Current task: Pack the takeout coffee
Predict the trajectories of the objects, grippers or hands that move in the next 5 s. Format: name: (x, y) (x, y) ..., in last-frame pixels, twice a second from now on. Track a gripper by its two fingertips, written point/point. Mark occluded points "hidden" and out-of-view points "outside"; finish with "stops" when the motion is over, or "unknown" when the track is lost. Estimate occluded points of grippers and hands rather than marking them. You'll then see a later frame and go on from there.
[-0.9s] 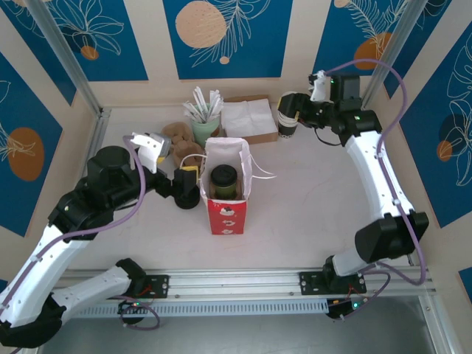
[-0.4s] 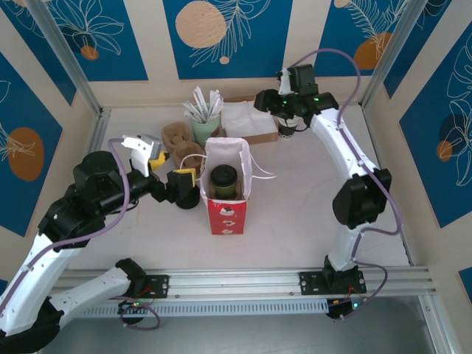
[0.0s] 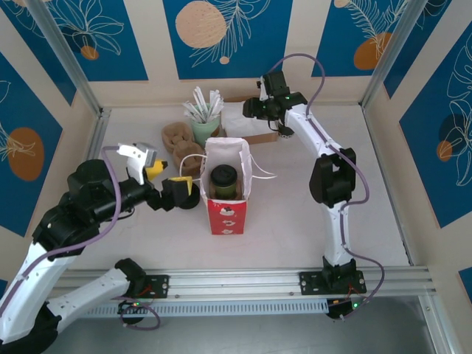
white paper napkin: (248, 118) (248, 118) (248, 118) (248, 118) (247, 119) (247, 117) (247, 108) (248, 80) (253, 73) (246, 98) (232, 135)
robot's left gripper: (168, 164)/(191, 178) (166, 172)/(187, 185) (169, 176)/(190, 187) (170, 177)/(189, 189) (170, 177)/(189, 189) (167, 178)/(187, 190) (162, 179)/(183, 191) (158, 180)/(180, 192) (157, 179)/(180, 191) (163, 176)/(187, 187) (162, 171)/(187, 182)
robot's right gripper: (247, 110)/(260, 112) (240, 117)/(254, 116) (241, 123)/(256, 119) (240, 120)/(256, 116) (241, 123)/(253, 120) (243, 121)/(248, 120) (243, 106)/(244, 106) (249, 77)/(249, 77) (260, 66)/(260, 66) (253, 98)/(254, 98) (239, 131)/(239, 131)

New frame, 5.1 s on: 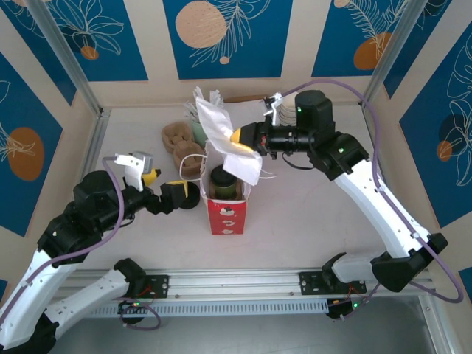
white paper napkin: (229, 142) (221, 160) (221, 168) (222, 172) (224, 174) (226, 176) stops
robot's left gripper: (162, 171)/(187, 182) (161, 172)/(186, 182) (162, 172)/(187, 182) (163, 171)/(188, 182) (163, 172)/(188, 182) (164, 173)/(189, 183) (164, 173)/(189, 183) (166, 173)/(191, 182) (144, 171)/(175, 172) (122, 174)/(153, 171) (112, 185)/(140, 178)
robot's right gripper: (233, 138)/(233, 139) (225, 157)/(225, 157) (227, 173)/(227, 173) (229, 178)/(230, 178) (231, 181)/(232, 181) (222, 174)/(232, 172) (222, 169)/(232, 167) (225, 171)/(234, 169) (251, 148)/(271, 143) (297, 152)/(326, 153) (302, 170)/(329, 172)

